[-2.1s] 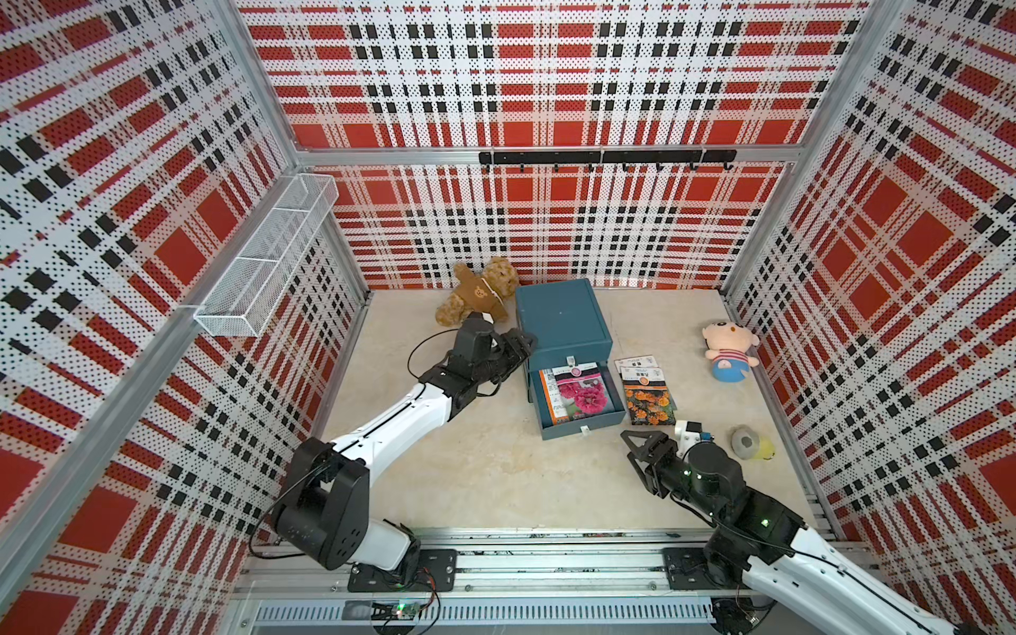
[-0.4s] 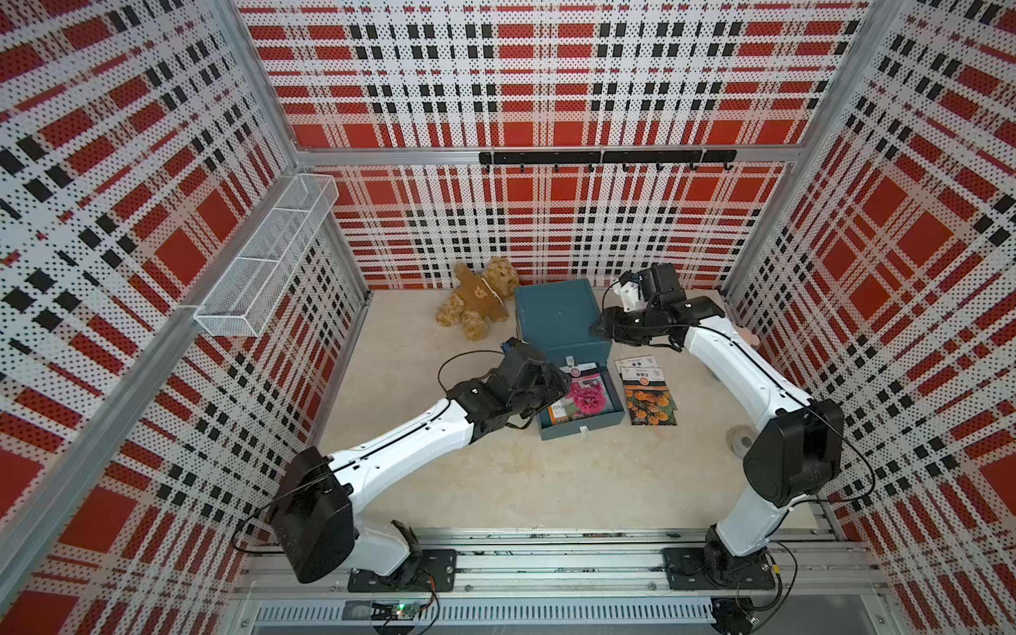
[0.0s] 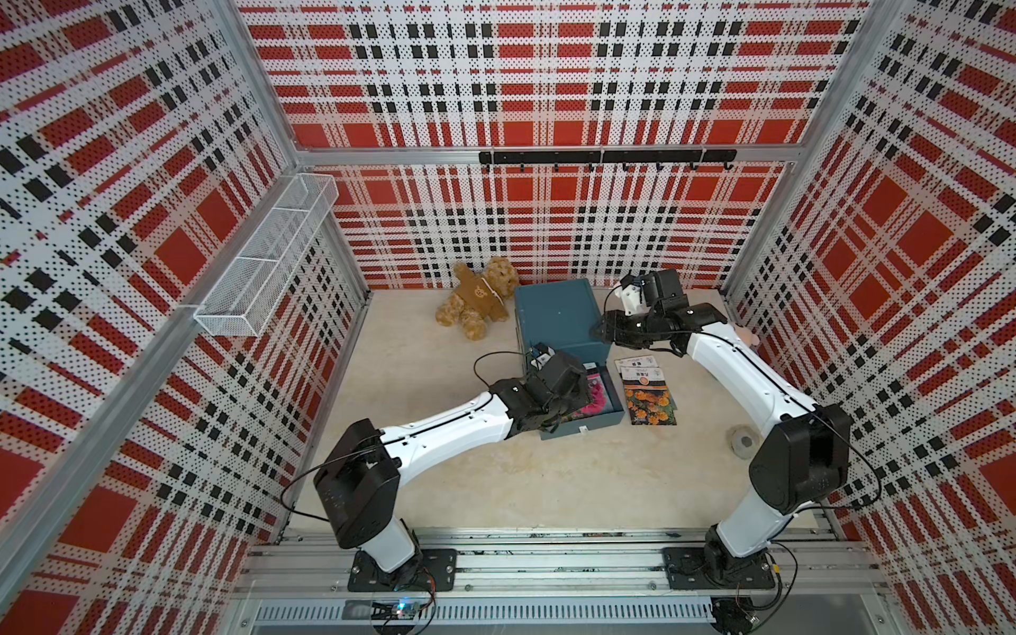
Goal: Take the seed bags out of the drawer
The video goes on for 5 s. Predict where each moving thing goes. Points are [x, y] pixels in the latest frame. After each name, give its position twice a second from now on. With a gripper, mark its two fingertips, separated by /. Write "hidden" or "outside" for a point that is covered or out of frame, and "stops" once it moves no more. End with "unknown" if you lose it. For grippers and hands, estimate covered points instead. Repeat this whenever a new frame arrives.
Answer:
robot's left gripper: [565, 398]/[588, 386] [564, 399]/[590, 389] [553, 404]/[579, 395] [562, 400]/[584, 393] [574, 396]/[575, 396] [573, 376]/[579, 373] [558, 399]/[579, 386] [560, 393]/[585, 382] [553, 395]/[579, 386] [552, 403]/[579, 395] [563, 402]/[578, 396]

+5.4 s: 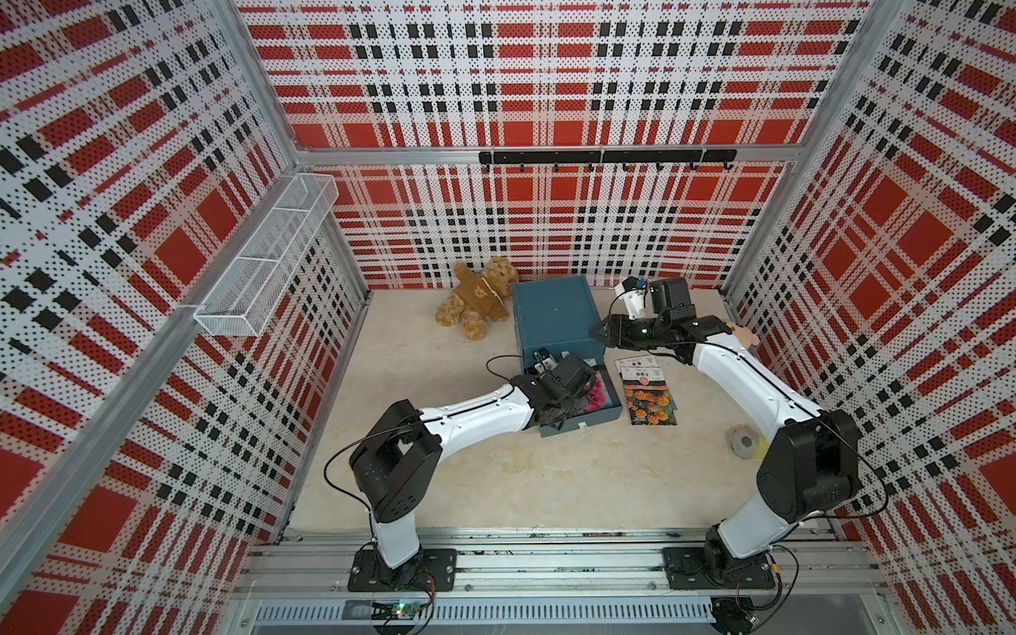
pink flower seed bag: [584, 387] [581, 384] [579, 378] [581, 375] [549, 364] [487, 354] [470, 377] [471, 395] stops
robot's left gripper: [570, 396]/[572, 395] [574, 381]/[575, 380] [568, 368]/[569, 367] [575, 361]/[576, 360] [538, 359]/[539, 358] [469, 358]/[470, 357] [466, 380]/[467, 379] [449, 406]/[456, 399] [433, 376]/[449, 360] [507, 325]/[526, 312] [513, 330]/[530, 323]

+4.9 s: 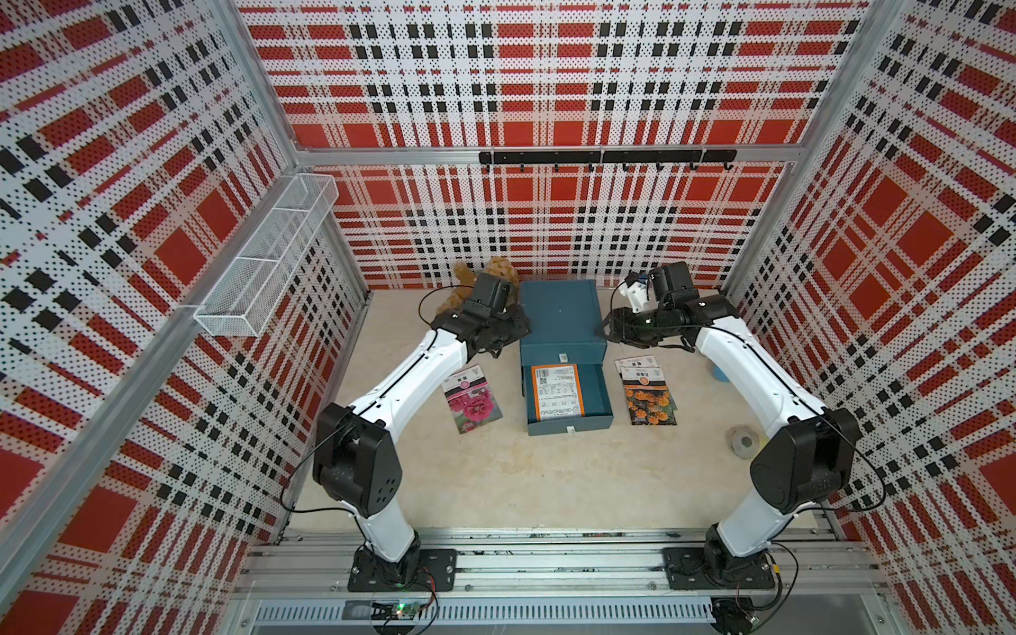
white seed bag with orange border: [557, 391] [558, 390] [564, 389] [572, 388] [577, 385] [583, 383] stops
teal drawer cabinet: [564, 352] [565, 352] [569, 350] [574, 348] [575, 346] [577, 343] stops
robot's left gripper: [511, 331]/[530, 322] [520, 330]/[533, 324] [525, 331]/[536, 325] [530, 333]/[542, 326] [533, 333]/[544, 326] [537, 334]/[548, 328] stops
robot's right gripper: [596, 332]/[612, 336] [598, 376]/[613, 378] [585, 389]/[600, 391] [583, 392]/[600, 392] [585, 389]/[603, 389] [588, 383]/[605, 385] [596, 373]/[614, 377] [597, 373]/[615, 377] [596, 371]/[615, 375] [593, 372]/[611, 375] [589, 375]/[601, 379]

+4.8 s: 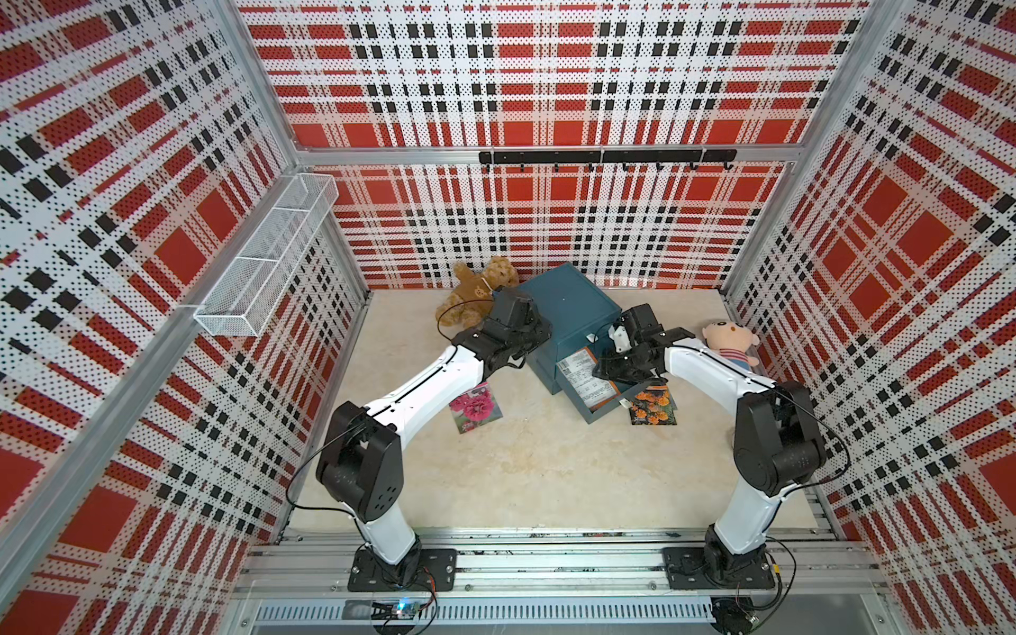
white seed bag with orange border: [589, 378] [589, 377] [589, 376] [592, 375] [597, 376] [597, 376] [597, 375] [600, 370] [608, 368] stops
robot's left gripper: [541, 334]/[552, 326] [542, 332]/[552, 324] [542, 332]/[553, 324] [546, 341]/[562, 330] [555, 346]/[571, 335] stops
robot's right gripper: [592, 374]/[607, 377] [584, 372]/[597, 377] [591, 356]/[609, 361] [598, 350]/[617, 355] [597, 363]/[616, 368] [595, 364]/[610, 368] [597, 368]/[606, 371] [596, 373]/[598, 373] [595, 373]/[596, 374] [620, 340]/[631, 344] [635, 317]/[649, 323]

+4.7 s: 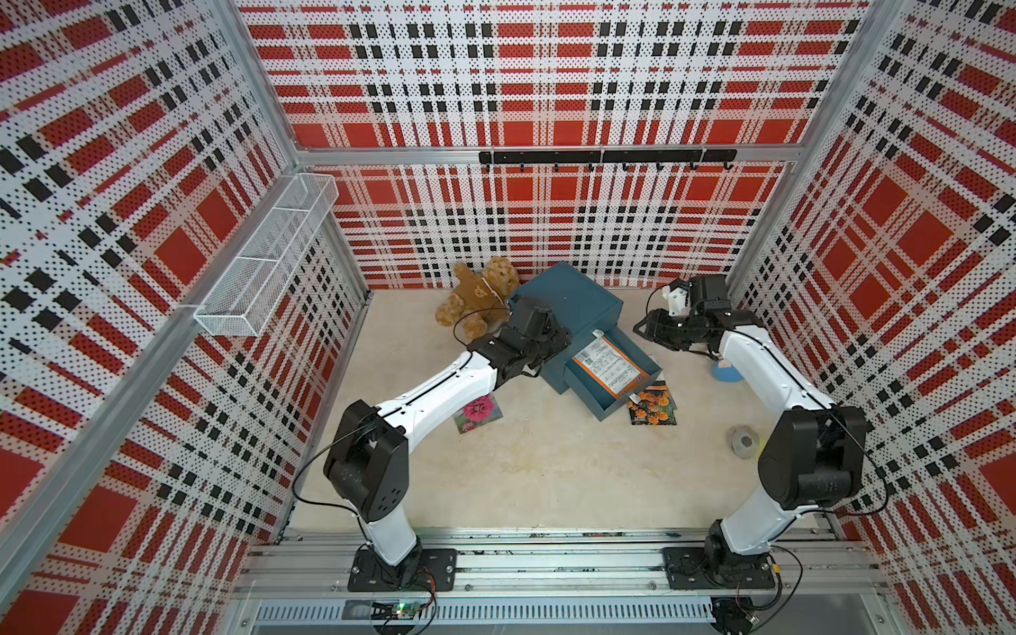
white seed bag with orange border: [610, 367] [611, 367] [609, 367] [601, 367] [579, 370] stops
robot's left gripper: [556, 344]/[571, 334] [557, 344]/[572, 333] [559, 342]/[574, 332] [548, 336]/[562, 325] [526, 329]/[539, 317] [520, 332]/[534, 320] [508, 348]/[523, 335] [511, 371]/[526, 359] [516, 376]/[531, 363] [517, 376]/[532, 363] [535, 378]/[551, 364]
robot's right gripper: [635, 328]/[648, 334] [632, 312]/[645, 319] [616, 304]/[626, 312] [614, 335]/[625, 343] [601, 342]/[613, 349] [611, 337]/[622, 345] [629, 339]/[642, 346] [641, 386]/[643, 387] [621, 422]/[622, 422] [612, 403]/[613, 403] [619, 398]/[623, 398]

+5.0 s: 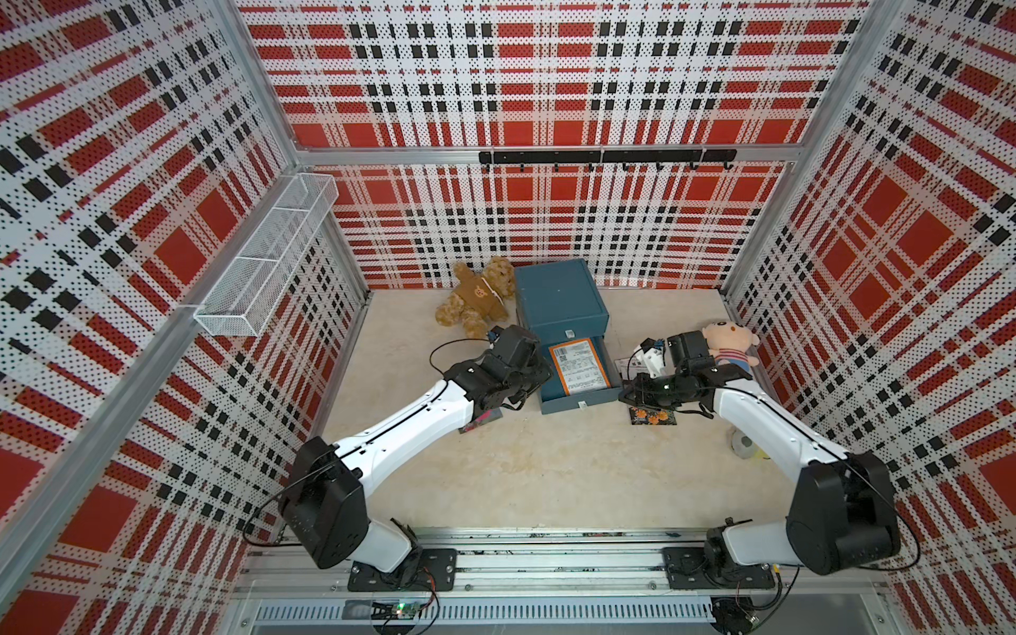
robot's left gripper: [535, 378]/[551, 364] [557, 364]/[575, 351] [555, 368]/[576, 356] [554, 369]/[578, 358] [549, 374]/[580, 365] [554, 373]/[585, 364] [550, 372]/[580, 365] [560, 369]/[575, 366] [565, 366]/[571, 364] [546, 375]/[578, 371] [541, 376]/[573, 371]
robot's right gripper: [619, 398]/[623, 398] [613, 296]/[631, 299] [595, 293]/[614, 296] [585, 302]/[602, 304] [583, 302]/[600, 304] [581, 300]/[597, 303] [580, 300]/[596, 303] stops

